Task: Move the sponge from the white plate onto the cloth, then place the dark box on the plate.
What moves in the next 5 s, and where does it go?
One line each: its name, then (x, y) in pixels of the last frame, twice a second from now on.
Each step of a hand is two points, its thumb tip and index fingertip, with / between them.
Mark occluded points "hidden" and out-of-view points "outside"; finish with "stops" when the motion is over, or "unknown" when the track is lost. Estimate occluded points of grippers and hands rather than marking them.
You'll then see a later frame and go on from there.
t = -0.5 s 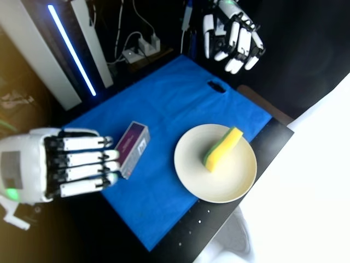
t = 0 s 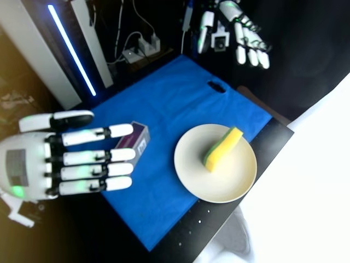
yellow and green sponge: (223, 149) (223, 149) (223, 149) (221, 148) (203, 118) (196, 109) (189, 99) (183, 91) stops
dark purple box: (131, 150) (131, 150) (131, 150) (131, 150) (131, 150) (131, 150) (131, 150) (131, 150) (131, 150) (136, 141) (145, 126)
left robot hand: (92, 116)/(132, 129) (92, 116)/(132, 130) (92, 116)/(132, 131) (95, 119)/(133, 129) (97, 118)/(135, 125) (97, 118)/(135, 126) (97, 118)/(135, 127) (99, 120)/(137, 129) (108, 130)/(149, 134) (119, 130)/(154, 131) (130, 122)/(156, 123)
right robot hand: (201, 51)/(242, 62) (206, 88)/(241, 108) (212, 124)/(241, 155) (221, 133)/(232, 144) (207, 100)/(213, 114) (196, 88)/(211, 103) (186, 76)/(208, 93) (176, 65)/(206, 81) (170, 55)/(203, 62) (169, 51)/(204, 53) (171, 53)/(207, 51)

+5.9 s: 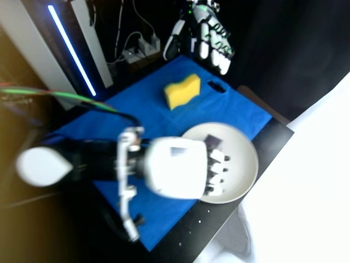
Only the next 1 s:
dark purple box: (204, 161) (215, 150) (222, 157)
left robot hand: (196, 152)/(227, 158) (207, 145)/(237, 146) (190, 110)/(260, 119)

